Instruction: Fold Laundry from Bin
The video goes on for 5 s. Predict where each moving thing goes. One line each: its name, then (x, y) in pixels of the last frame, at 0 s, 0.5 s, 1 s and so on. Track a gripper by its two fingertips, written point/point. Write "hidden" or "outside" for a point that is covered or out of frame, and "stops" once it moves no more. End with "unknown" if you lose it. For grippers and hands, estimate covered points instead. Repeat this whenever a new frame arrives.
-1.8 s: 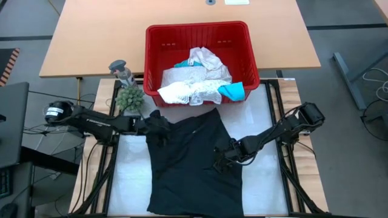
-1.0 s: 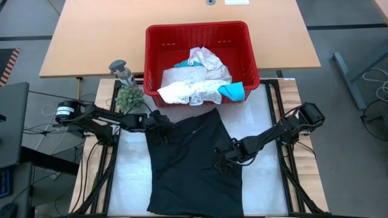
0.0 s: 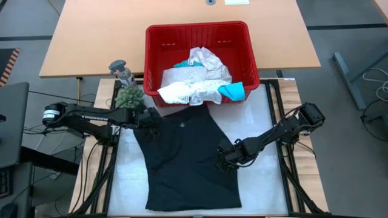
robot's left gripper: (156, 121)/(156, 121) (152, 115)/(154, 118) (165, 128)/(168, 132) (165, 140)/(168, 143) (165, 142)/(168, 145) (165, 141)/(168, 144) (165, 141)/(168, 144) (164, 140)/(167, 143) (168, 148)/(169, 152) (150, 179)/(147, 186) (138, 195)/(135, 203)
robot's right gripper: (221, 160)/(225, 155) (220, 160)/(225, 155) (215, 147)/(219, 143) (217, 134)/(222, 129) (218, 137)/(224, 131) (219, 144)/(224, 137) (221, 143)/(222, 143) (228, 141)/(229, 141) (236, 135)/(240, 130) (241, 180)/(240, 171) (242, 213)/(242, 204)

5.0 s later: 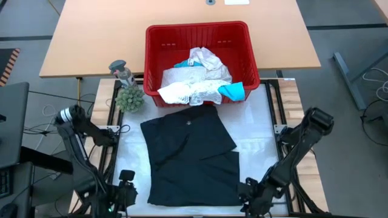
black shorts: (191, 157) (191, 157) (191, 157) (191, 157) (191, 157) (191, 158) (191, 160) (190, 162) (184, 170) (181, 163) (177, 156)
robot's left gripper: (138, 195)/(135, 203) (138, 194)/(137, 202) (138, 200)/(136, 211) (145, 204)/(144, 213) (146, 201)/(145, 211) (153, 198)/(153, 207) (156, 200)/(156, 209) (157, 206)/(157, 214) (154, 216)/(154, 216) (154, 215)/(154, 215) (151, 195)/(151, 195)
robot's right gripper: (242, 213)/(242, 204) (248, 211)/(251, 203) (242, 216)/(246, 205) (241, 211)/(245, 200) (236, 206)/(241, 196) (237, 207)/(241, 196) (235, 216)/(238, 205) (240, 210)/(240, 209) (240, 210)/(240, 210) (237, 197)/(237, 197) (216, 157)/(216, 156)

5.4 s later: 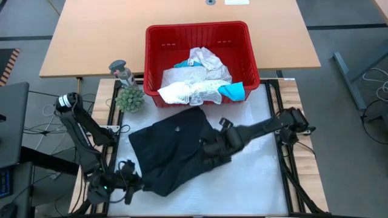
black shorts: (175, 150) (173, 145) (171, 139) (169, 134) stops
robot's left gripper: (152, 185)/(152, 185) (146, 158)/(146, 158) (137, 144)/(137, 144) (128, 136)/(128, 136) (128, 136)/(130, 137) (126, 133)/(132, 138) (125, 134)/(131, 139) (124, 134)/(131, 140) (126, 132)/(133, 136) (130, 130)/(137, 135) (143, 141)/(148, 148)
robot's right gripper: (209, 134)/(209, 133) (200, 112)/(200, 112) (194, 97)/(194, 97) (191, 96)/(191, 96) (193, 96)/(196, 93) (195, 91)/(201, 85) (183, 123)/(186, 116) (159, 140)/(161, 134) (154, 141)/(155, 136) (151, 138)/(152, 134) (152, 135)/(154, 131)

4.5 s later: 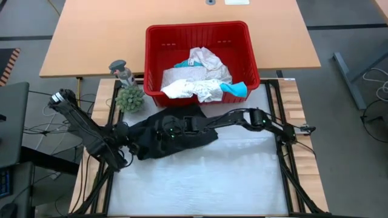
black shorts: (170, 132) (170, 132) (170, 132) (171, 132) (180, 139) (186, 162) (185, 174) stops
robot's left gripper: (130, 130)/(137, 135) (143, 141)/(148, 148) (140, 156)/(146, 160) (148, 156)/(153, 160) (156, 157)/(158, 159) (153, 183)/(153, 183) (151, 187)/(153, 190) (164, 194)/(166, 200) (163, 184)/(166, 189) (160, 185)/(163, 190) (162, 188)/(165, 193)
robot's right gripper: (151, 138)/(152, 134) (152, 135)/(154, 131) (167, 126)/(169, 122) (187, 134)/(188, 132) (201, 146)/(201, 146) (220, 173)/(220, 172) (207, 172)/(208, 165) (203, 173)/(203, 164) (202, 168)/(202, 165) (209, 154)/(210, 154) (210, 146)/(211, 142)

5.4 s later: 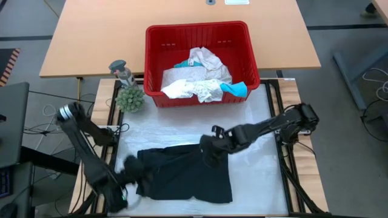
black shorts: (184, 173) (184, 173) (184, 173) (184, 172) (183, 172) (181, 173) (179, 174) (178, 174) (177, 172) (175, 170) (173, 168)
robot's left gripper: (156, 167)/(159, 172) (141, 156)/(145, 158) (144, 162)/(148, 162) (150, 161)/(150, 161) (145, 163)/(145, 163) (137, 163)/(137, 163) (137, 165)/(137, 165) (137, 164)/(137, 164) (138, 164)/(138, 164) (135, 166)/(135, 166) (133, 168)/(134, 168)
robot's right gripper: (204, 152)/(205, 147) (208, 166)/(209, 161) (206, 166)/(208, 161) (205, 167)/(206, 162) (205, 166)/(206, 162) (203, 164)/(204, 160) (184, 160)/(185, 155) (165, 170)/(165, 166) (151, 169)/(151, 165) (156, 161)/(157, 158) (157, 158)/(158, 155)

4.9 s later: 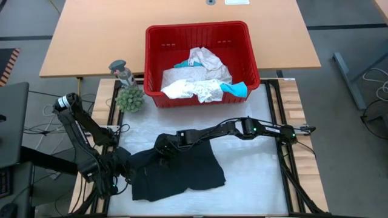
black shorts: (173, 168) (173, 167) (173, 167) (173, 167) (173, 165) (188, 170) (191, 167) (189, 162) (187, 159) stops
robot's left gripper: (133, 168)/(133, 168) (125, 166)/(130, 170) (137, 157)/(141, 160) (141, 154)/(141, 154) (140, 152)/(140, 152) (154, 162)/(154, 162) (162, 167)/(162, 167) (162, 175)/(162, 175) (166, 171)/(166, 171) (172, 152)/(171, 155) (170, 151)/(170, 152)
robot's right gripper: (157, 159)/(158, 155) (157, 158)/(158, 155) (157, 158)/(158, 155) (159, 158)/(160, 155) (164, 157)/(165, 154) (193, 173)/(193, 169) (215, 181)/(216, 177) (216, 158)/(217, 155) (209, 149)/(210, 145) (211, 179)/(213, 175) (209, 194)/(210, 190)

